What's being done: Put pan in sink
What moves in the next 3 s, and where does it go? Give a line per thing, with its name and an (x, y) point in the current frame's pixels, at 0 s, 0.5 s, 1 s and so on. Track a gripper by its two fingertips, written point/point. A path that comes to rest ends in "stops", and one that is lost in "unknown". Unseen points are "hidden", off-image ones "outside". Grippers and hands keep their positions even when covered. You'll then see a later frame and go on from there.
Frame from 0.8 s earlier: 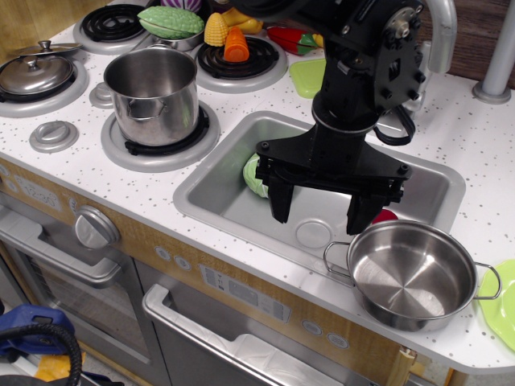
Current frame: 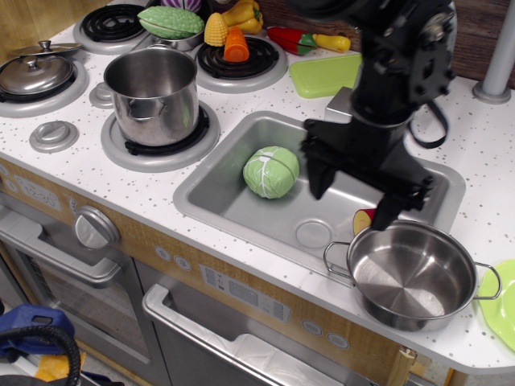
shallow steel two-handled pan: (412, 275) (412, 275) (412, 275) (407, 272) (391, 253) (355, 209) (319, 166)
black robot gripper: (317, 198)/(377, 229) (346, 203)/(404, 231) (332, 214)/(387, 240) (328, 234)/(365, 259) (317, 230)/(340, 253) (294, 191)/(309, 207) (270, 153)/(279, 161)

